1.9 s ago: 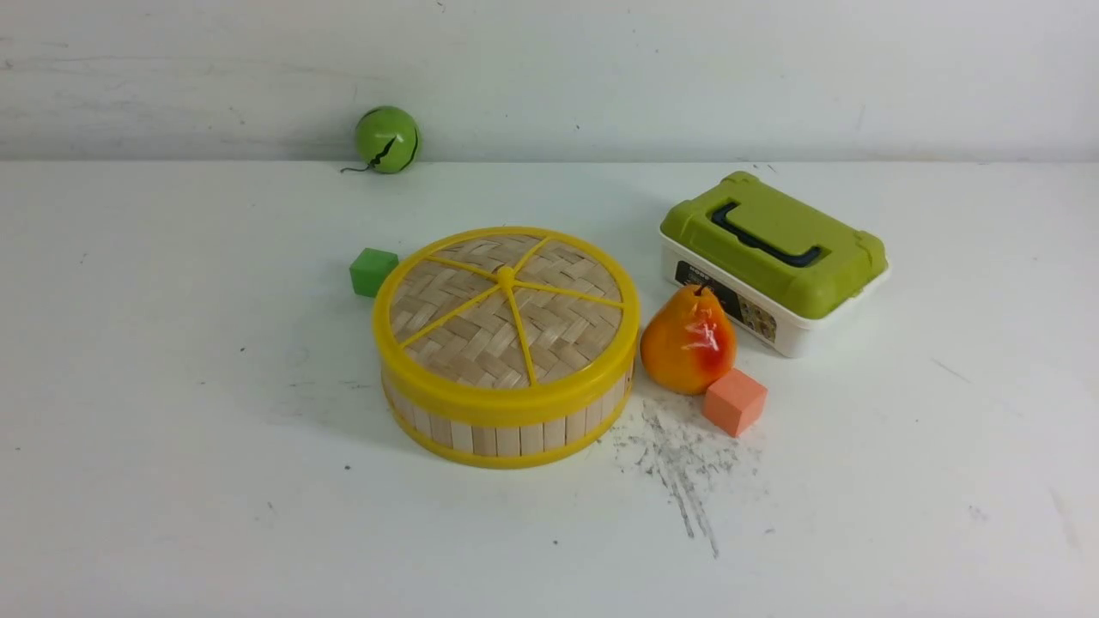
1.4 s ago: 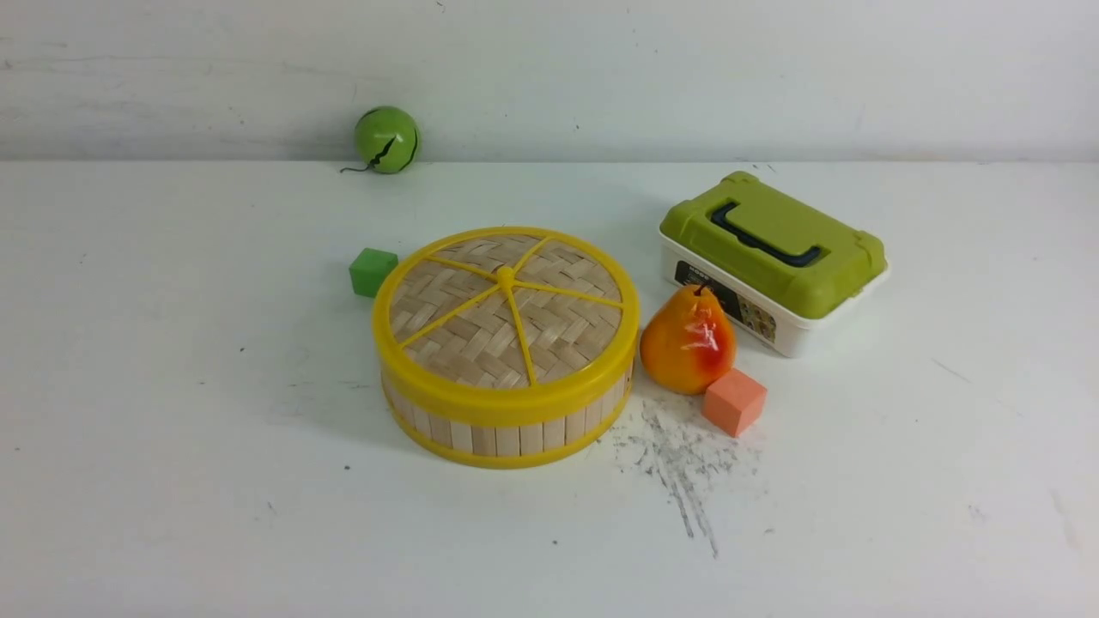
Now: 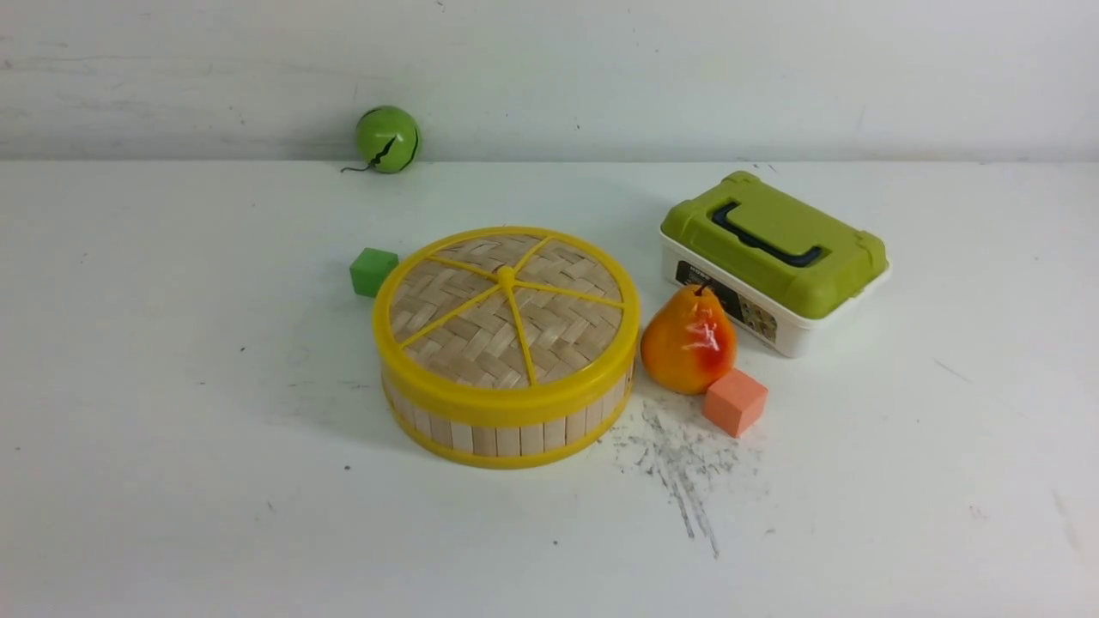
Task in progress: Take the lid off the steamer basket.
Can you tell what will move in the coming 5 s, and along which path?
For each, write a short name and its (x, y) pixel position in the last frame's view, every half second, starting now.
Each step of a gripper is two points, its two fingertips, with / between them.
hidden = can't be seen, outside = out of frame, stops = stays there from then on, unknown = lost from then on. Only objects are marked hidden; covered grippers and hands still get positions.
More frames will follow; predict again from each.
yellow-rimmed woven bamboo lid: (507, 319) (507, 319) (507, 319) (507, 319) (507, 319) (505, 293) (503, 249) (274, 181) (221, 370) (225, 417) (228, 412)
robot's left gripper: outside (104, 285)/(104, 285) (289, 305)/(289, 305) (512, 261)/(512, 261) (481, 241)/(522, 252) (499, 266)/(530, 274) (506, 231)/(520, 234) (255, 70)/(273, 71) (206, 338)/(222, 337) (215, 371)/(239, 368) outside

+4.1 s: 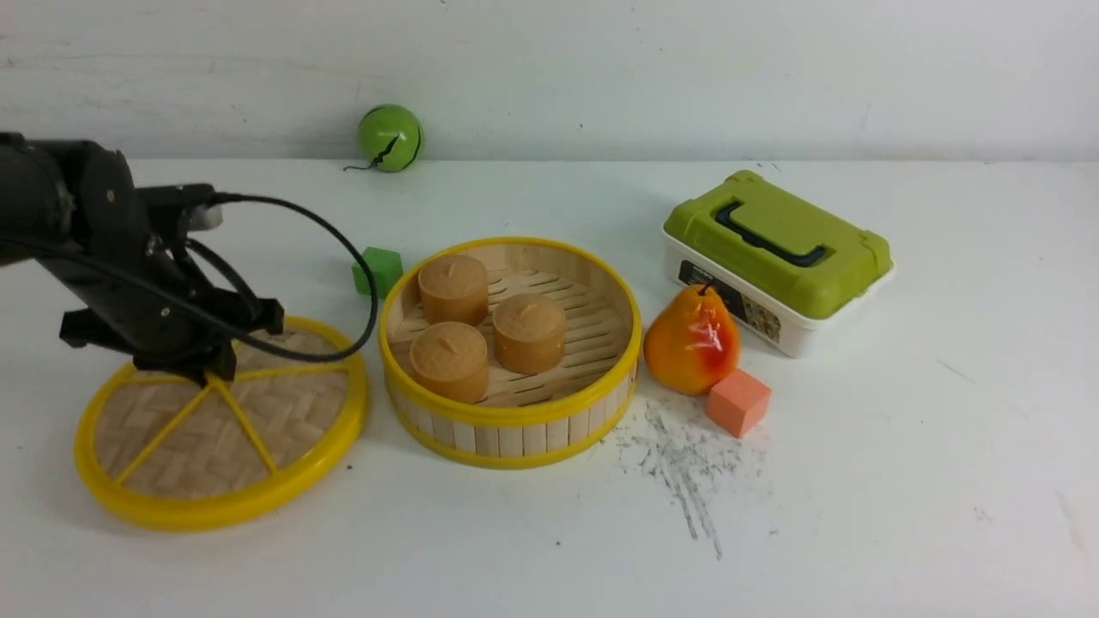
robot's left gripper: (212, 369)/(228, 368) (202, 362)/(237, 357) outside outside outside outside outside outside stops

